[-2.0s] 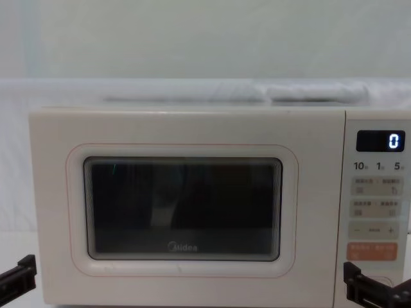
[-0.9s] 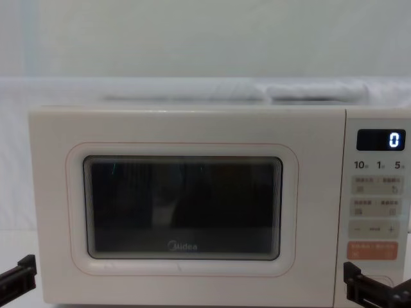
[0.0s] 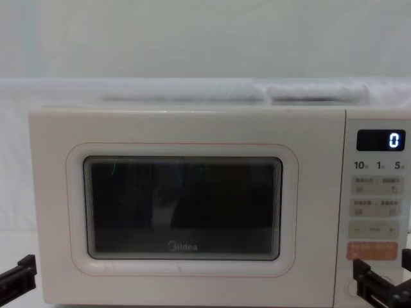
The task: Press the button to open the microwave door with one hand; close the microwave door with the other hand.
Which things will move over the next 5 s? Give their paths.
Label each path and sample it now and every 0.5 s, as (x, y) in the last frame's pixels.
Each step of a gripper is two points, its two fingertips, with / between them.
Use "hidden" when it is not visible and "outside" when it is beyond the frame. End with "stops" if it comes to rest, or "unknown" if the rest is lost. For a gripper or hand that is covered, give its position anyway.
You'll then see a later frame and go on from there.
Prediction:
right gripper: (357, 268)/(407, 258) (375, 265)/(394, 262) (383, 264)/(390, 264) (383, 264)/(390, 264) (389, 267)/(396, 266) (398, 271)/(405, 270) (386, 281)/(393, 280) (369, 293)/(375, 291) (353, 300)/(360, 299) (359, 295)/(365, 294) (365, 289)/(371, 288)

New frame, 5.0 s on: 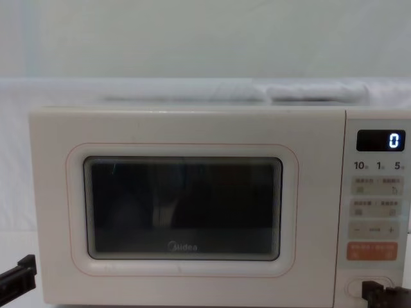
white microwave door: (188, 207) (188, 207) (188, 207) (188, 207) (188, 207) (187, 208) (156, 218) (71, 218) (30, 217) stops
right gripper: (365, 289)/(371, 288) (374, 292)/(381, 290) (372, 290)/(378, 289) (368, 289)/(374, 288) (364, 288)/(370, 286) (358, 284)/(365, 283) (356, 283)/(362, 282) (364, 285)/(371, 283) (371, 287)/(377, 286) (377, 274)/(383, 273) (394, 237)/(400, 236)

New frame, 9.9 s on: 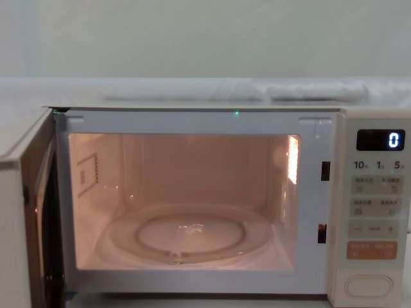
white microwave door: (30, 217) (30, 217) (30, 217) (30, 217) (30, 217) (77, 217) (156, 217) (188, 214) (193, 212) (194, 210) (193, 208)
left gripper: outside outside outside outside outside outside (150, 161)/(157, 164) (214, 158)/(222, 161) (259, 150)/(266, 153) (293, 141)/(301, 144) (299, 143)/(307, 145)

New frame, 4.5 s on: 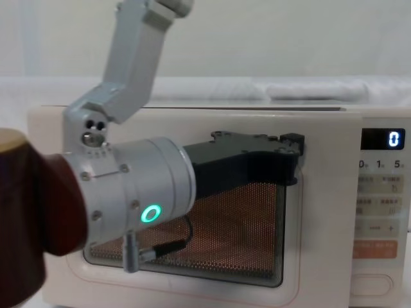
left gripper: (293, 141)/(301, 144) (299, 143)/(307, 145) (305, 144)/(313, 146) (311, 145)/(319, 147) (316, 147)/(324, 148) (305, 148)/(314, 150) (213, 151)/(222, 152) (86, 156)/(94, 157) outside outside outside

